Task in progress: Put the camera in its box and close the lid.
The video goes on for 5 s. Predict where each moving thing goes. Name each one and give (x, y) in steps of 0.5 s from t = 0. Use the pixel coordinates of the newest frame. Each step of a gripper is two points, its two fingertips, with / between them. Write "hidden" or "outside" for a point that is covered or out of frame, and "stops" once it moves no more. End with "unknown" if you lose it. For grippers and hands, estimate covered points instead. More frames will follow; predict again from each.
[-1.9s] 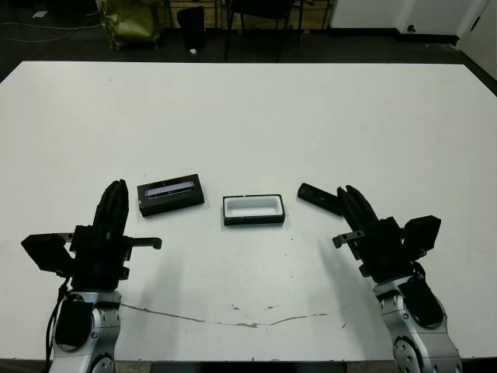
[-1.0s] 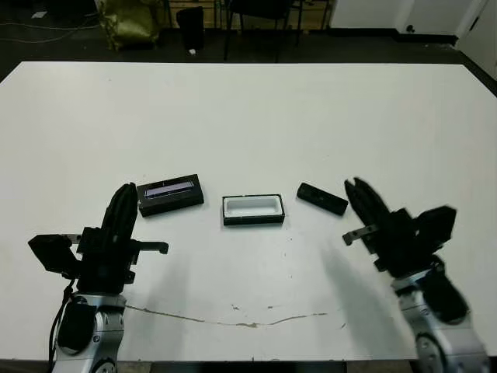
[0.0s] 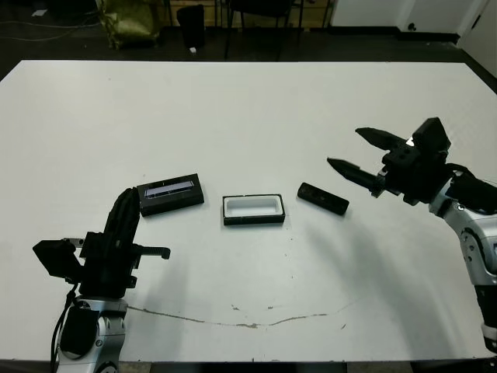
small black camera: (323, 199) (323, 199) (323, 199) (323, 199) (323, 199) (322, 197) (320, 195) (315, 177) (282, 169) (263, 181) (258, 190)
left gripper: (128, 188)/(135, 187) (129, 187)/(136, 186) (129, 187)/(136, 185) (128, 187)/(135, 186) (129, 188)/(136, 187) (129, 188)/(136, 188) (128, 189)/(135, 188) (129, 189)/(136, 189) (132, 193)/(139, 192) (134, 194)/(141, 194) (135, 195)/(142, 195)
right gripper: (327, 159)/(355, 130) (320, 177)/(349, 137) (317, 191)/(345, 147) (319, 203)/(339, 162) (319, 204)/(333, 174) (318, 204)/(330, 179) (318, 203)/(326, 185) (313, 186)/(319, 170) (282, 180)/(285, 160) (266, 192)/(265, 171) (262, 200)/(259, 180)

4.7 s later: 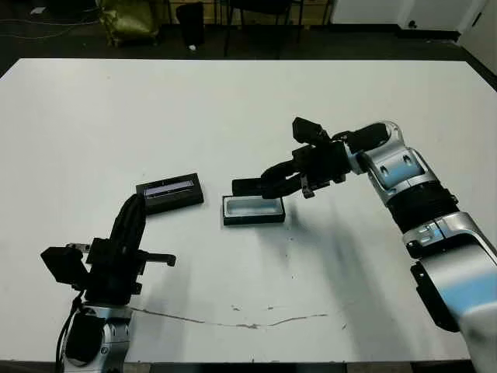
small black camera: (259, 186) (257, 192) (256, 197) (254, 202) (252, 204) stops
left gripper: (135, 194)/(142, 194) (136, 195)/(143, 195) (136, 196)/(143, 196) (136, 197)/(143, 197) (137, 197)/(144, 197) (137, 197)/(144, 197) (137, 198)/(144, 197) (128, 190)/(135, 190) (94, 149)/(101, 150) (119, 111)/(129, 122) (151, 129)/(160, 169)
right gripper: (262, 197)/(260, 177) (262, 202)/(259, 183) (261, 207)/(257, 188) (259, 211)/(255, 192) (257, 213)/(253, 195) (254, 214)/(251, 196) (255, 219)/(248, 182) (263, 200)/(266, 149) (312, 176)/(342, 147) (346, 207)/(356, 203) (351, 208)/(360, 204)

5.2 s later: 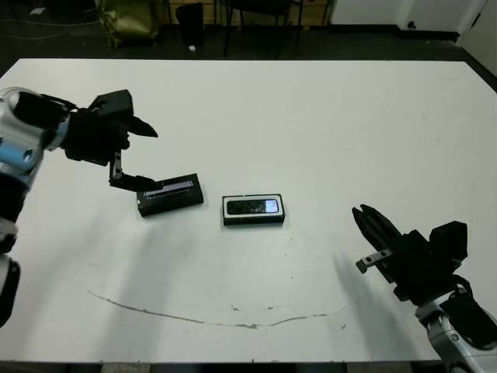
black box lid: (170, 195) (170, 195) (170, 195) (170, 195) (170, 195) (170, 195) (170, 195) (172, 192) (180, 166) (195, 137) (221, 166)
left gripper: (158, 137)/(163, 186) (160, 162)/(164, 201) (161, 166)/(166, 206) (163, 170)/(167, 211) (162, 173)/(167, 215) (158, 176)/(165, 218) (155, 181)/(163, 220) (155, 183)/(163, 213) (160, 160)/(170, 188) (173, 133)/(184, 163) (200, 161)/(209, 190)
right gripper: (353, 208)/(361, 204) (353, 211)/(360, 208) (352, 211)/(360, 208) (350, 211)/(359, 208) (350, 211)/(359, 207) (350, 213)/(359, 209) (351, 211)/(360, 208) (349, 212)/(358, 209) (347, 215)/(355, 212) (344, 219)/(352, 216) (343, 220)/(352, 217)

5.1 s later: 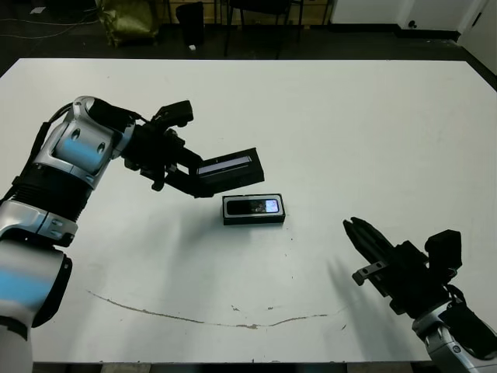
black box lid: (227, 172) (230, 181) (233, 191) (235, 197) (236, 199) (238, 199) (238, 197) (241, 195) (250, 194) (257, 194) (260, 194)
left gripper: (206, 166)/(214, 196) (209, 176)/(216, 205) (212, 185)/(219, 213) (215, 190)/(221, 219) (217, 192)/(222, 222) (219, 194)/(225, 225) (220, 196)/(227, 227) (224, 195)/(229, 225) (232, 192)/(235, 222) (239, 191)/(242, 220) (241, 190)/(244, 220)

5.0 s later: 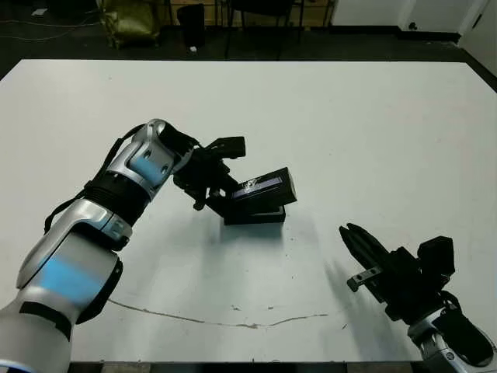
black box lid: (260, 194) (235, 194) (224, 191) (229, 194) (234, 197) (237, 198) (241, 199) (243, 200) (249, 202) (253, 204) (258, 207)
left gripper: (241, 190)/(244, 220) (217, 192)/(217, 222) (207, 190)/(207, 219) (212, 192)/(213, 221) (217, 194)/(218, 223) (220, 195)/(221, 224) (223, 196)/(225, 226) (225, 197)/(226, 227) (231, 197)/(232, 228) (235, 198)/(236, 228) (239, 198)/(241, 228)

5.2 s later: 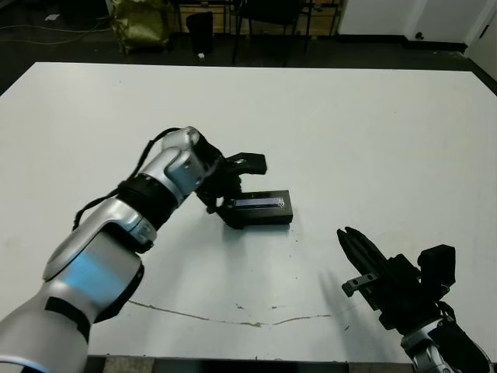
left gripper: (241, 197)/(244, 228) (266, 194)/(269, 241) (274, 195)/(278, 244) (282, 189)/(287, 234) (278, 183)/(287, 233) (275, 181)/(289, 225) (272, 178)/(292, 218) (211, 157)/(239, 185) (149, 136)/(185, 152) (102, 132)/(138, 138) (111, 184)/(120, 184)
right gripper: (338, 229)/(346, 227) (339, 229)/(346, 226) (337, 232)/(345, 228) (335, 228)/(344, 226) (336, 228)/(344, 226) (335, 228)/(343, 225) (333, 227)/(342, 225) (335, 226)/(343, 223) (337, 224)/(345, 222) (340, 221)/(348, 219) (345, 212)/(353, 211)

